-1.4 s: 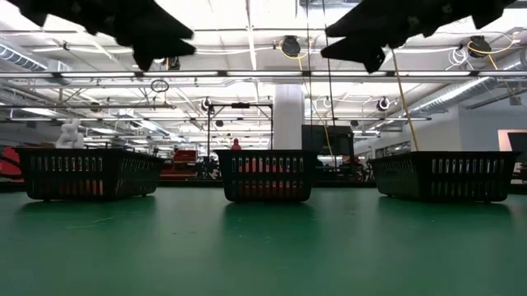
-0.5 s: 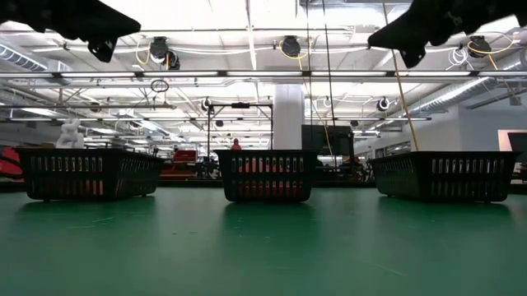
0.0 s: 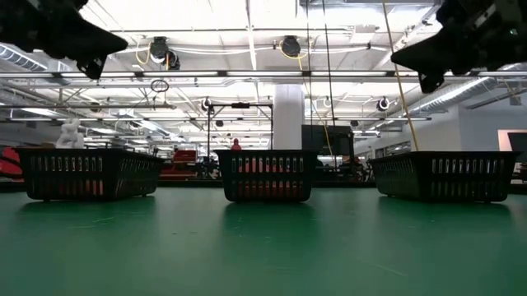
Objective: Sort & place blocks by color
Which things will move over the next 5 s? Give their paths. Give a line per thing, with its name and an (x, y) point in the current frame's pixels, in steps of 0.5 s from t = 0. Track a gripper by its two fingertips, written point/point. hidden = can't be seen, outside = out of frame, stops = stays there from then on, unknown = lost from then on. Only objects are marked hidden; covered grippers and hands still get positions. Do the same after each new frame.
robot's left gripper: (124, 41)/(124, 40) (111, 60)/(111, 60) (107, 54)/(107, 54) (107, 36)/(107, 36) (121, 63)/(120, 62) (122, 60)/(121, 59) (123, 71)/(121, 69) stops
robot's right gripper: (391, 52)/(391, 52) (403, 67)/(403, 67) (405, 71)/(405, 71) (411, 82)/(411, 82) (412, 91)/(412, 91) (413, 88)/(413, 88) (422, 104)/(422, 104) (423, 107)/(423, 107) (425, 109)/(425, 109) (419, 86)/(419, 86) (418, 52)/(418, 52)

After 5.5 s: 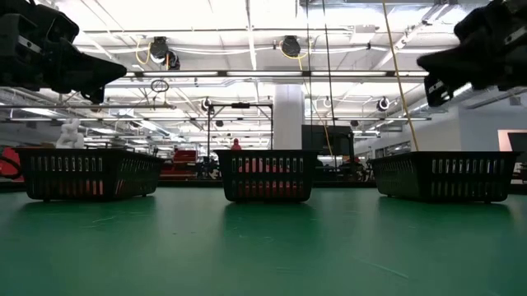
robot's right gripper: (420, 70)/(420, 70) (423, 87)/(423, 87) stops

